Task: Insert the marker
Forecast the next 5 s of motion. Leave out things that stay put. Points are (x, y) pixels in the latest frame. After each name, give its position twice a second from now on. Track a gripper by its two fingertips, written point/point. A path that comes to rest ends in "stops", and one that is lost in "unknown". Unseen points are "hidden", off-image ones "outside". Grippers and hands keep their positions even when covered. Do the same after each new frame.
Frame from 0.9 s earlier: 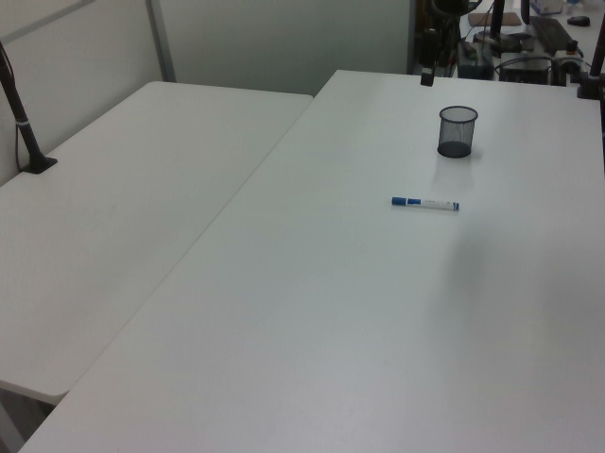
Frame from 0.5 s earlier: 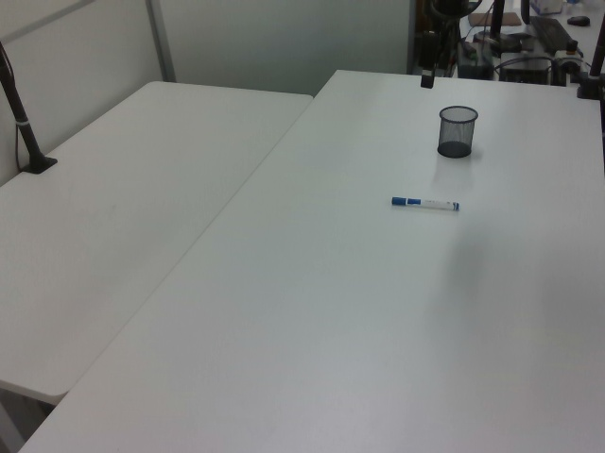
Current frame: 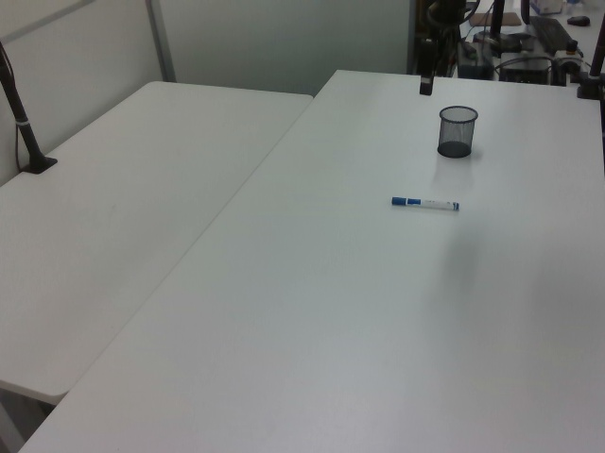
blue and white marker: (425, 204) (425, 204) (425, 204) (425, 203) (421, 196) (415, 144) (435, 93) (449, 88) (456, 122) stops
gripper: (440, 75)/(426, 93) (422, 132)/(409, 151) (415, 180)/(406, 199) (409, 198)/(406, 204) (404, 193)/(401, 197) (400, 137)/(396, 140) (424, 77)/(420, 80) (437, 74)/(432, 77) (438, 86)/(432, 90) (423, 89)/(404, 106) (413, 91)/(399, 113)

